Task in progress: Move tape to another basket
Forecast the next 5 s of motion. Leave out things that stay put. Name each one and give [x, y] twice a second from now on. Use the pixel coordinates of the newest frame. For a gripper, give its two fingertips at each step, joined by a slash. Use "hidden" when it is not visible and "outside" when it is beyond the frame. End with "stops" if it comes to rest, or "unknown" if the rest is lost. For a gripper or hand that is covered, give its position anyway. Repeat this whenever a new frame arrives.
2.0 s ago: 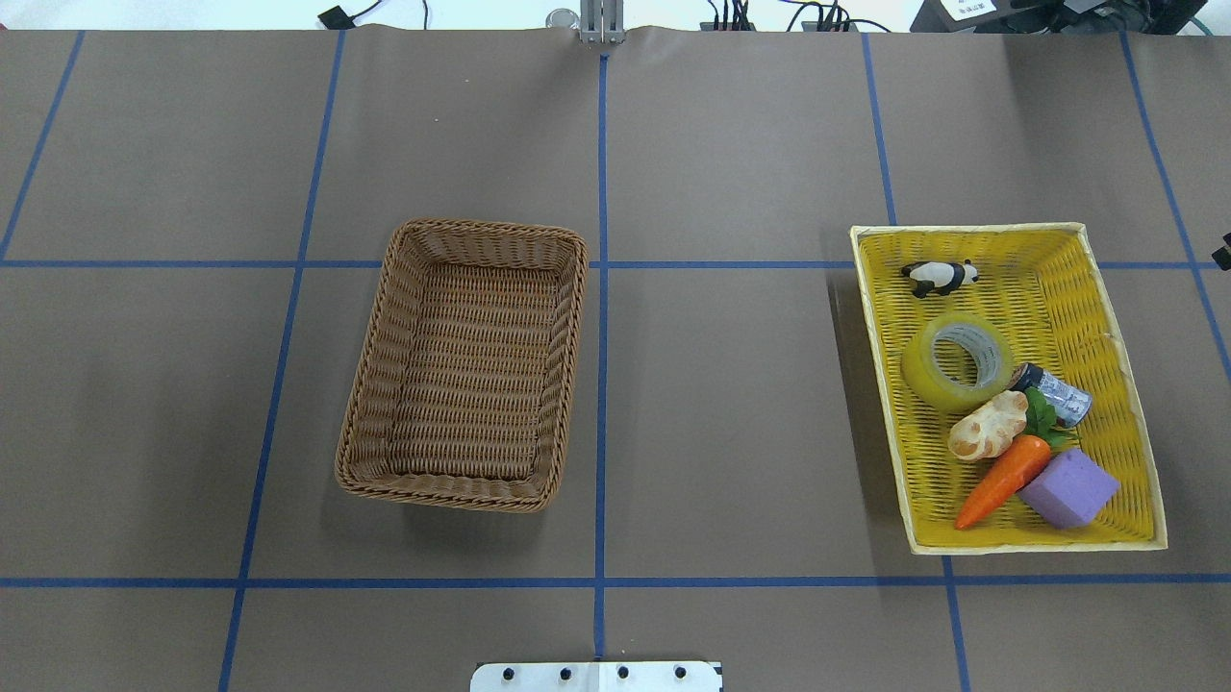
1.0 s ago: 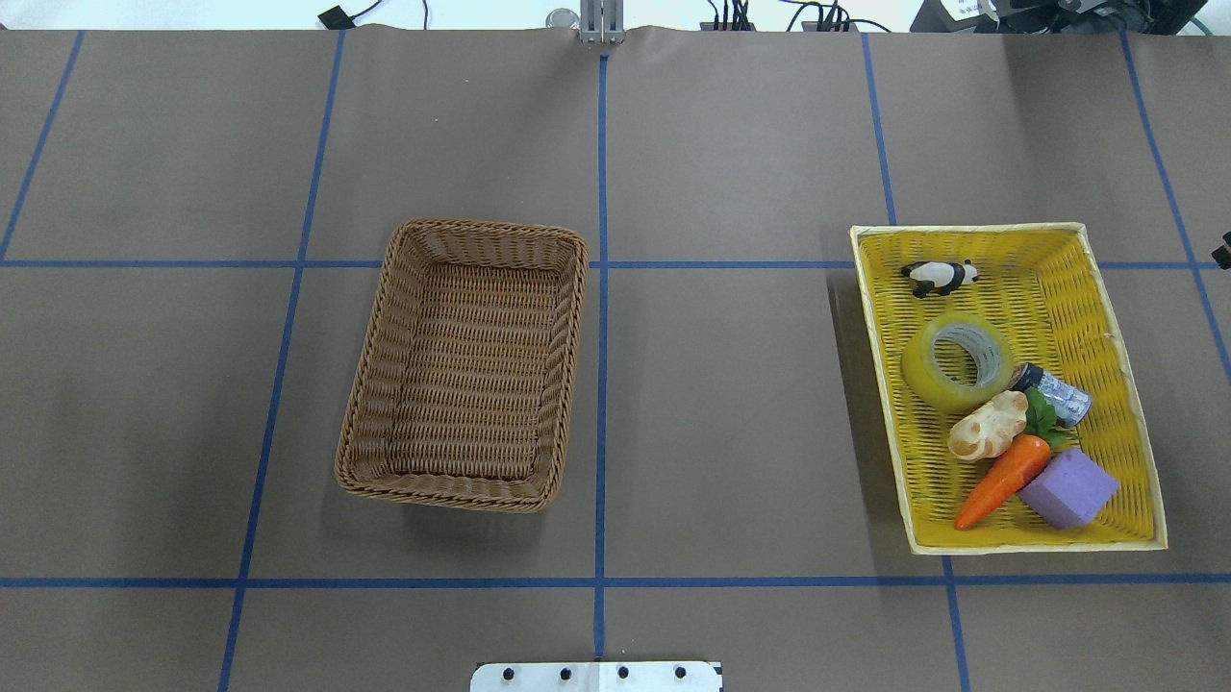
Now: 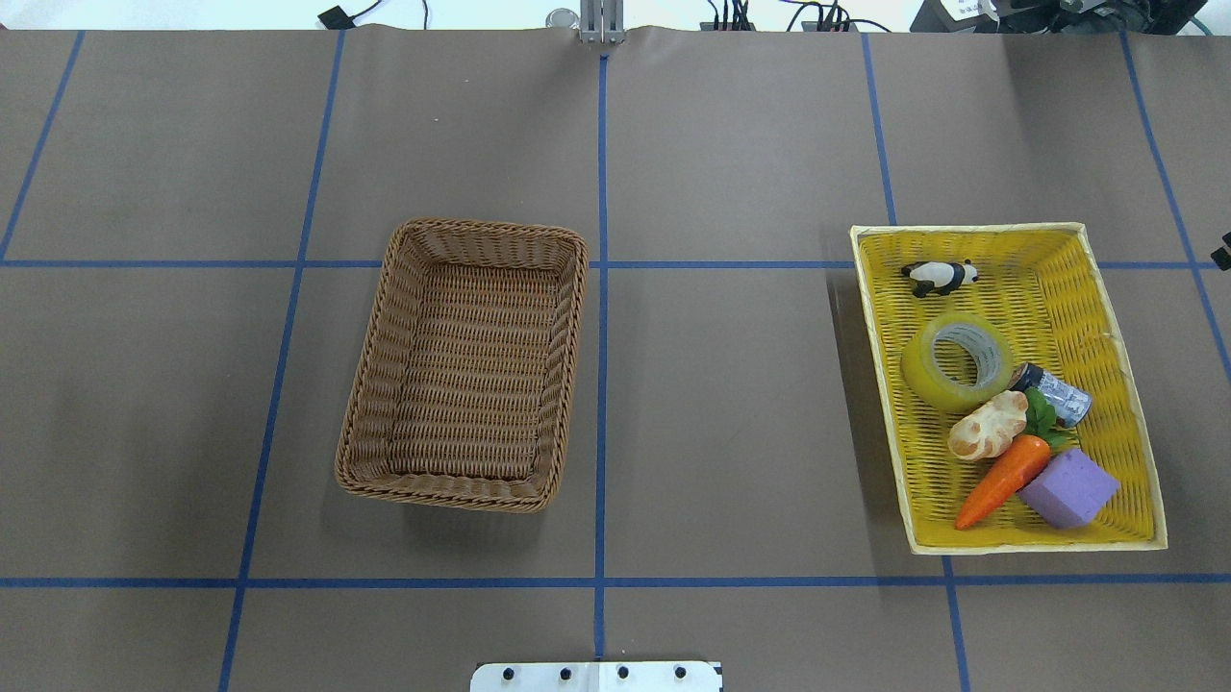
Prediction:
robot's right gripper: [1221, 263]/outside [1220, 263]/outside [1221, 267]/outside [1220, 267]/outside [1214, 268]/outside [1160, 275]/[1228, 253] [1051, 308]/[1116, 288] [994, 332]/[1055, 307] [971, 348]/[1028, 324] [959, 354]/[1010, 332] [974, 350]/[990, 343]

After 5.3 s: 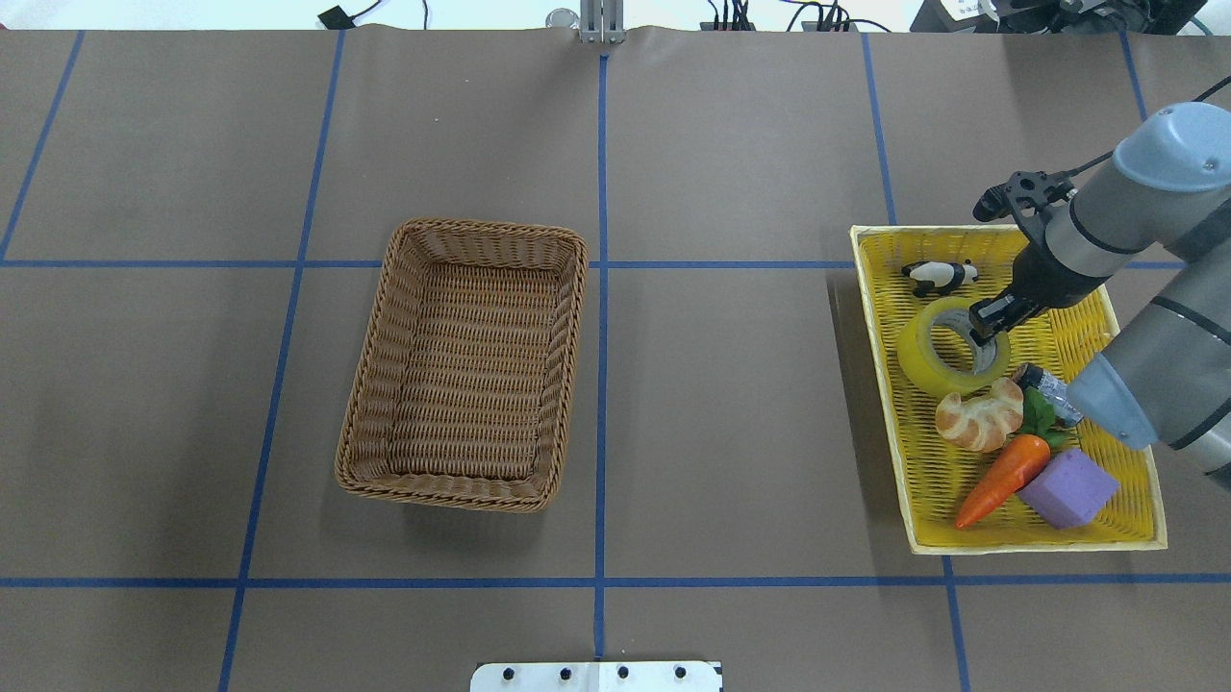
yellow tape roll: [952, 348] [935, 309] [848, 300] [747, 320] [669, 355] [639, 329] [615, 313] [597, 306] [588, 313] [578, 331] [574, 354]
robot's left gripper: outside outside outside outside/[39, 211] [143, 202]/[188, 174] [291, 199]/[336, 147] [426, 263]/[457, 193] [492, 282]/[509, 199] [543, 320]/[548, 233] [569, 328]/[568, 237] [573, 331]/[571, 241]
robot's right gripper: [976, 339]/[989, 334] [963, 307]/[978, 305] [879, 297]/[895, 299] [767, 342]/[783, 347] [699, 373]/[714, 380] [659, 348]/[673, 358] [636, 325]/[647, 339] [613, 348]/[619, 366] [595, 348]/[598, 368] [582, 383]/[584, 404] [570, 424]/[573, 446]

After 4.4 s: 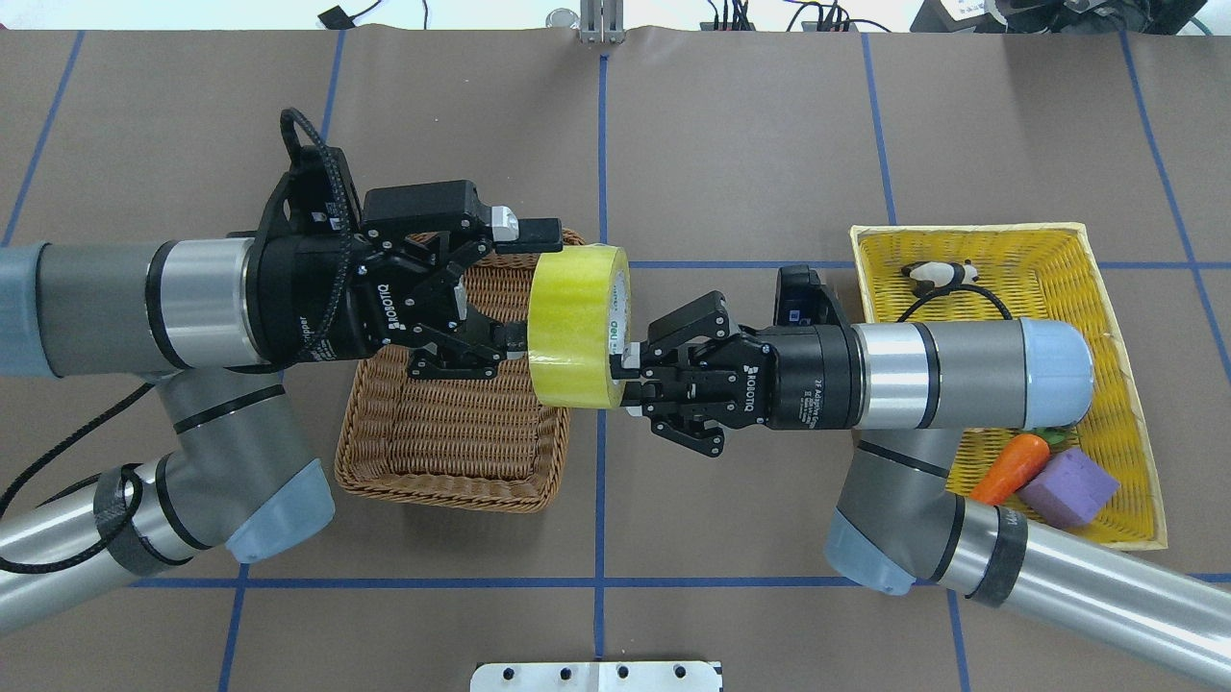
yellow tape roll: [579, 327] [575, 350] [570, 372] [573, 366] [573, 356] [569, 348] [546, 325] [494, 321] [443, 318] [407, 313] [405, 312]
robot's left gripper: [568, 329]/[568, 238] [571, 330]/[570, 238] [588, 331]/[589, 268] [597, 315]/[597, 291] [597, 314]/[598, 292] [597, 306]/[601, 289] [575, 304]/[587, 294] [525, 314]/[541, 308] [477, 311]/[495, 307] [435, 307]/[454, 304] [441, 307]/[459, 305]
robot's right gripper: [585, 373]/[587, 394] [570, 419]/[573, 441] [573, 427]/[576, 450] [589, 387]/[595, 439] [641, 316]/[644, 411] [744, 299]/[752, 365] [877, 268]/[896, 304] [990, 250]/[1016, 267] [1101, 252]/[1142, 242] [1165, 252]/[1216, 232] [1194, 240]/outside

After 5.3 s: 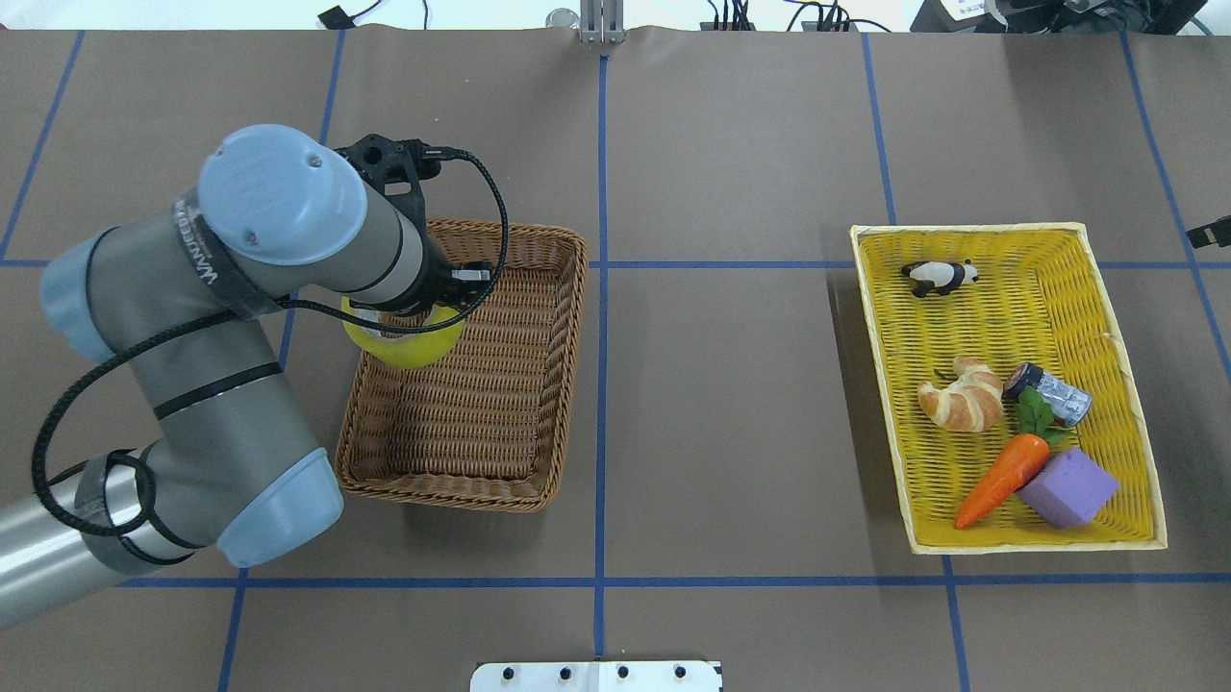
yellow tape roll: [404, 311] [416, 312] [429, 313] [440, 327] [449, 340] [464, 338] stops
robot's left gripper: [454, 303]/[472, 301] [466, 304]/[483, 302] [467, 311]/[484, 310] [479, 322]/[496, 320] [484, 337]/[501, 335] [477, 336]/[511, 333] [445, 319]/[518, 316] [319, 280]/[399, 292] [87, 216]/[168, 242] outside outside
robot's right gripper: [1204, 235]/outside [1203, 226]/outside [1205, 227]/outside [1206, 227]/outside [1205, 227]/outside [1205, 226]/outside [1204, 223]/outside [1204, 222]/outside [1205, 218]/outside outside outside

